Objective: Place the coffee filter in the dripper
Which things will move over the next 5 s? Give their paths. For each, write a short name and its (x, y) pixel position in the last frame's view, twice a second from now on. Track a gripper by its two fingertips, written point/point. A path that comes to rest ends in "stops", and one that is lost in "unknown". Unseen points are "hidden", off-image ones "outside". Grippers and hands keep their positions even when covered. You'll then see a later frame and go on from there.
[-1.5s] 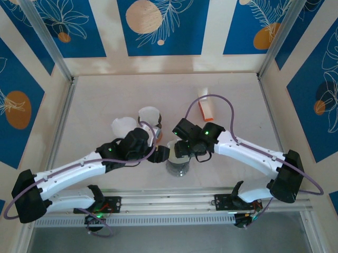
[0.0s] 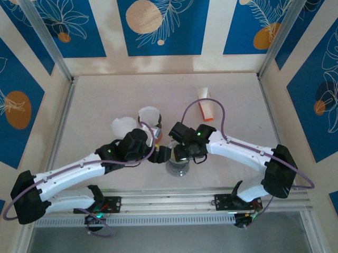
robot's right gripper: (180, 156)/(193, 154) (180, 156)/(193, 153) (183, 149)/(196, 147) (191, 150)/(198, 149) (186, 153)/(197, 151) (187, 155)/(197, 154) (186, 155)/(197, 154) (186, 156)/(197, 154) (186, 155)/(197, 154) (184, 156)/(197, 154) (180, 153)/(193, 152)

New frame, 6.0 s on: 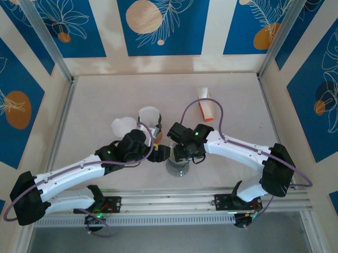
robot's left gripper: (157, 146)/(170, 149) (158, 147)/(168, 149) (158, 147)/(168, 150) (158, 142)/(171, 146) (164, 142)/(172, 145) (166, 142)/(171, 144) (165, 142)/(172, 144) (165, 142)/(172, 144) (163, 140)/(175, 143) (152, 126)/(168, 132) (113, 118)/(132, 120)
robot's right gripper: (180, 156)/(193, 154) (181, 154)/(194, 151) (189, 149)/(203, 148) (189, 149)/(202, 148) (189, 149)/(202, 148) (189, 149)/(202, 149) (187, 151)/(201, 150) (187, 156)/(200, 155) (191, 148)/(205, 147) (194, 145)/(207, 145) (199, 148)/(212, 149)

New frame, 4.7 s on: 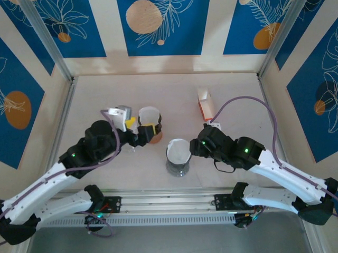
clear dripper carafe with filter: (127, 134) (127, 134) (127, 134) (127, 134) (127, 134) (131, 137) (135, 140) (143, 144) stops
robot's left gripper: (136, 119)/(153, 124) (100, 121)/(117, 118) (92, 131)/(99, 123) (101, 132)/(104, 126) (111, 134)/(113, 130) (116, 134)/(119, 129) (122, 135)/(125, 131) (129, 140)/(132, 136) (121, 143)/(127, 136) (110, 144)/(120, 135) (106, 143)/(118, 133)
robot's right gripper: (194, 144)/(207, 145) (202, 153)/(215, 154) (201, 152)/(214, 154) (200, 151)/(213, 153) (200, 151)/(212, 153) (200, 151)/(213, 152) (200, 151)/(213, 152) (199, 151)/(212, 153) (200, 151)/(213, 152) (206, 159)/(216, 161) (193, 171)/(197, 174)

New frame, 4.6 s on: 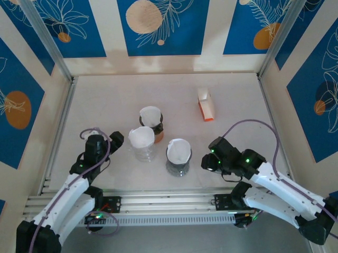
white paper coffee filter: (178, 151) (178, 151) (178, 151) (170, 146) stops
grey glass dripper carafe: (178, 159) (178, 159) (177, 159) (170, 154) stops
robot's left gripper: (109, 144)/(119, 135) (106, 143)/(117, 133) (105, 143)/(116, 133) (103, 144)/(115, 133) (100, 140)/(113, 128) (96, 126)/(112, 115) (95, 113)/(113, 109) (97, 118)/(115, 117) (101, 119)/(119, 120) (98, 120)/(116, 120) (97, 120)/(115, 120)
robot's right gripper: (205, 163)/(214, 165) (191, 171)/(196, 174) (187, 169)/(190, 171) (179, 162)/(183, 164) (186, 157)/(193, 161) (193, 147)/(205, 151) (197, 143)/(209, 146) (198, 141)/(212, 145) (200, 132)/(219, 137) (208, 118)/(228, 122) (217, 116)/(236, 118)

